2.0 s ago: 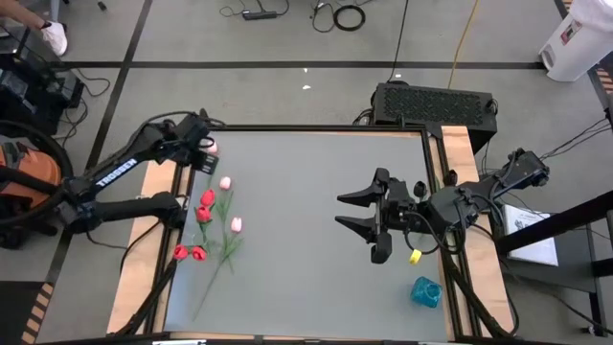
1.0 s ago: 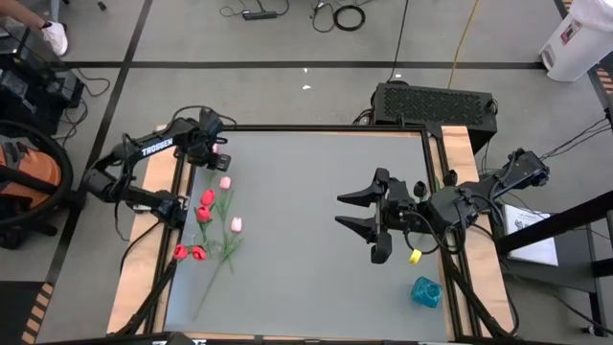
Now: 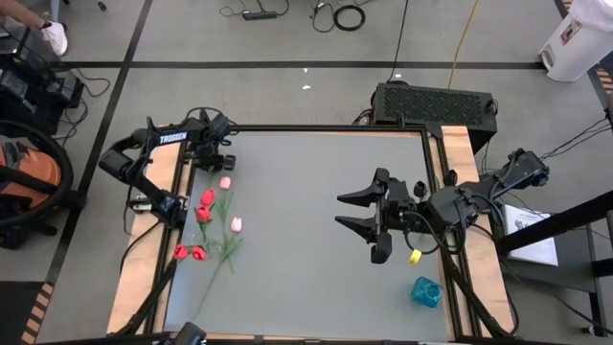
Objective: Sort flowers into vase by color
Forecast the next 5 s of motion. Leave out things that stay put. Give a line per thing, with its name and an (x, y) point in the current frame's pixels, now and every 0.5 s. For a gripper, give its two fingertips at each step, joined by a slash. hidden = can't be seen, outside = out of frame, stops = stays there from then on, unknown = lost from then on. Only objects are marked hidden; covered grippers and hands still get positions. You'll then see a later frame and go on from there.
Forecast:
pink tulip: (211, 173) (211, 173) (211, 173) (212, 173) (213, 173) (213, 168) (213, 154) (219, 133) (225, 117) (236, 122) (252, 136)
robot's left gripper: (208, 171)/(215, 172) (208, 171)/(215, 172) (208, 171)/(215, 172) (211, 172)/(214, 172) (212, 172)/(212, 172) (212, 167)/(212, 167) (213, 156)/(214, 156) (221, 133)/(222, 133) (230, 110)/(231, 111) (235, 121)/(235, 122) (253, 136)/(252, 137)

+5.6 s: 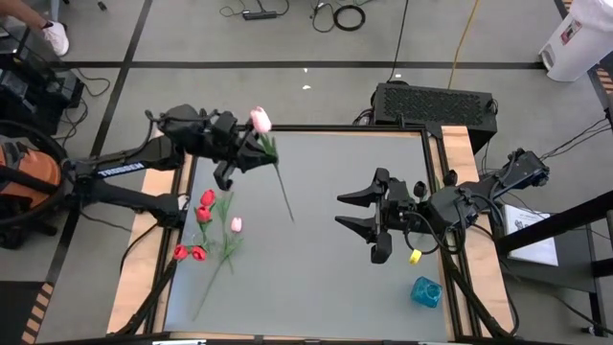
pink tulip: (272, 153) (286, 170) (298, 185) (309, 199) (314, 202) (318, 205) (320, 206) (322, 208) (343, 205) (383, 209) (419, 215)
robot's left gripper: (278, 160)/(277, 161) (299, 190)/(299, 191) (313, 211)/(312, 212) (316, 208)/(315, 210) (323, 214)/(322, 215) (326, 216)/(325, 218) (326, 215)/(325, 216) (326, 213)/(322, 221) (306, 189)/(303, 200) (286, 170)/(284, 181) (248, 130)/(251, 140)
robot's right gripper: (336, 217)/(337, 198) (336, 214)/(337, 196) (337, 208)/(338, 191) (332, 197)/(333, 184) (314, 200)/(316, 187) (312, 203)/(314, 189) (312, 199)/(312, 197) (312, 203)/(312, 202) (327, 193)/(327, 193) (380, 200)/(380, 200) (412, 211)/(412, 211)

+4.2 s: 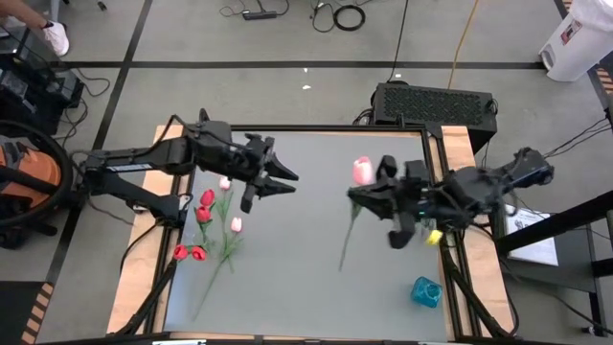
pink tulip: (355, 202) (402, 214) (430, 215) (451, 228) (433, 247) (445, 259) (450, 268) (444, 273) (438, 279) (432, 284) (426, 285)
robot's left gripper: (298, 180)/(296, 191) (276, 158)/(275, 169) (229, 113)/(234, 123) stops
robot's right gripper: (348, 193)/(348, 193) (396, 210)/(396, 210) (425, 216)/(425, 216) (449, 235)/(449, 235) (430, 253)/(430, 253) (451, 259)/(451, 259) (457, 268)/(457, 268) (450, 274)/(450, 274) (442, 284)/(442, 284) (435, 293)/(434, 292) (438, 296)/(426, 285)

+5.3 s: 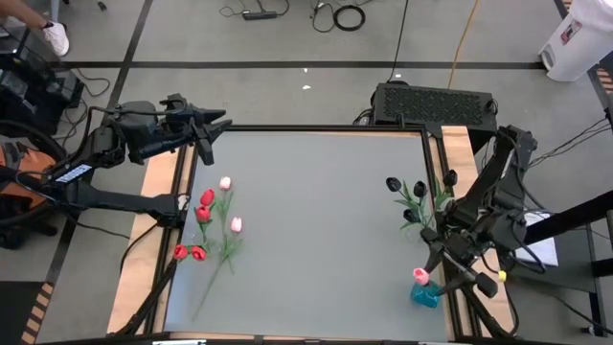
robot's left gripper: (227, 113)/(232, 122) (227, 113)/(232, 122) (227, 113)/(232, 122) (227, 113)/(232, 122) (227, 112)/(232, 121) (232, 112)/(238, 118) (228, 129)/(236, 131) (229, 151)/(238, 154) (230, 159)/(239, 162) (221, 181)/(229, 184) (218, 196)/(226, 198)
robot's right gripper: (439, 297)/(423, 282) (450, 290)/(434, 277) (465, 277)/(446, 267) (474, 240)/(452, 226) (441, 194)/(432, 179) (439, 156)/(437, 144) (455, 132)/(457, 117) (445, 146)/(448, 128) (434, 160)/(437, 142) (423, 176)/(427, 156) (418, 183)/(422, 162)

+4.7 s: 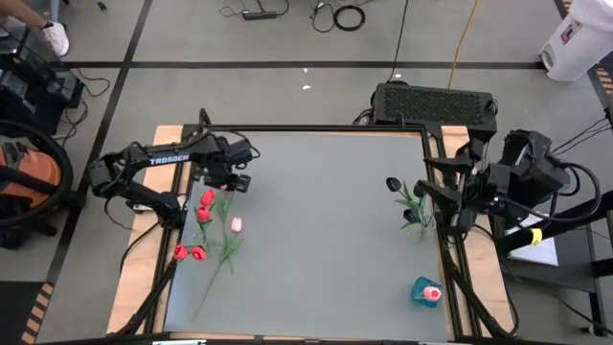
pink tulip: (225, 217) (225, 217) (225, 217) (225, 217) (225, 217) (225, 216) (232, 210) (257, 183) (285, 141) (299, 126) (313, 135)
pink tulip: (221, 261) (221, 261) (221, 261) (221, 261) (221, 261) (221, 261) (227, 257) (255, 240) (282, 236) (287, 236) (287, 236)
robot's left gripper: (220, 189)/(228, 191) (215, 200)/(224, 202) (224, 198)/(232, 200) (222, 193)/(230, 195) (223, 194)/(231, 196) (226, 195)/(227, 195) (233, 193)/(233, 193) (260, 164)/(260, 164) (286, 120)/(286, 120) (301, 99)/(302, 99) (313, 116)/(313, 117)

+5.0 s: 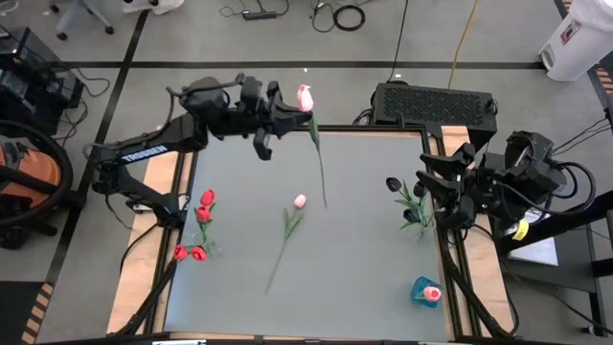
pink tulip: (313, 135) (349, 160) (353, 170) (352, 176) (351, 180) (365, 177) (381, 171) (397, 165) (427, 169) (460, 172) (491, 171)
robot's left gripper: (313, 116)/(313, 117) (349, 142)/(349, 142) (357, 154)/(357, 154) (357, 161)/(357, 161) (358, 162)/(357, 164) (358, 162)/(357, 165) (355, 161)/(354, 164) (332, 144)/(331, 152) (286, 117)/(289, 125) (259, 114)/(264, 120) (260, 114)/(265, 119)
robot's right gripper: (417, 172)/(420, 157) (395, 183)/(396, 167) (372, 182)/(374, 165) (348, 182)/(351, 164) (347, 177)/(349, 169) (348, 173)/(348, 173) (355, 169)/(355, 169) (389, 158)/(389, 158) (422, 156)/(422, 156) (446, 193)/(446, 193) (471, 196)/(471, 196)

